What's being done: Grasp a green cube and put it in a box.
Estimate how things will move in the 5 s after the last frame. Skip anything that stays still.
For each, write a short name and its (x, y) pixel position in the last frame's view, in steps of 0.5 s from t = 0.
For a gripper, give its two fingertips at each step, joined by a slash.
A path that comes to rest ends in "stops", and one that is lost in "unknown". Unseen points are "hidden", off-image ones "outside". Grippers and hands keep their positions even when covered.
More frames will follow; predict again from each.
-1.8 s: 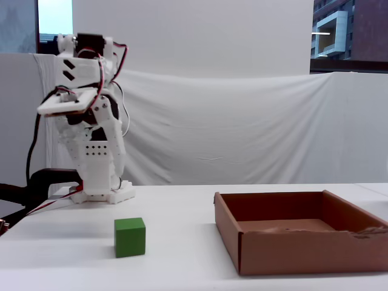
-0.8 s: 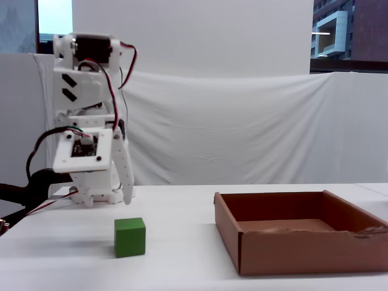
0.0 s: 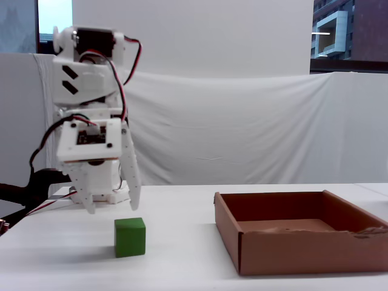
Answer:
green cube: (130, 237) (130, 237) (131, 237) (131, 237) (131, 237) (132, 235) (143, 218) (170, 192) (201, 177) (230, 179) (246, 188)
white robot gripper: (92, 213)/(135, 210) (101, 226)/(143, 221) (113, 232)/(154, 227) (113, 235)/(152, 230) (113, 237)/(149, 233) (115, 237)/(150, 233) (126, 220)/(160, 216) (153, 194)/(185, 189) (187, 180)/(215, 174) (218, 182)/(243, 176) (235, 190)/(258, 183)

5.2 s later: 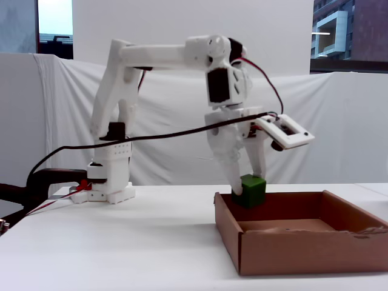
green cube: (249, 191) (248, 200) (248, 209) (248, 216) stops
white robot gripper: (238, 194)/(260, 187) (232, 191)/(255, 184) (226, 188)/(251, 182) (202, 180)/(231, 174) (117, 163)/(152, 159) (68, 184)/(86, 188) (61, 194)/(82, 195) (60, 199)/(81, 198) (59, 203)/(80, 202) (58, 207)/(79, 205) (58, 207)/(79, 205)

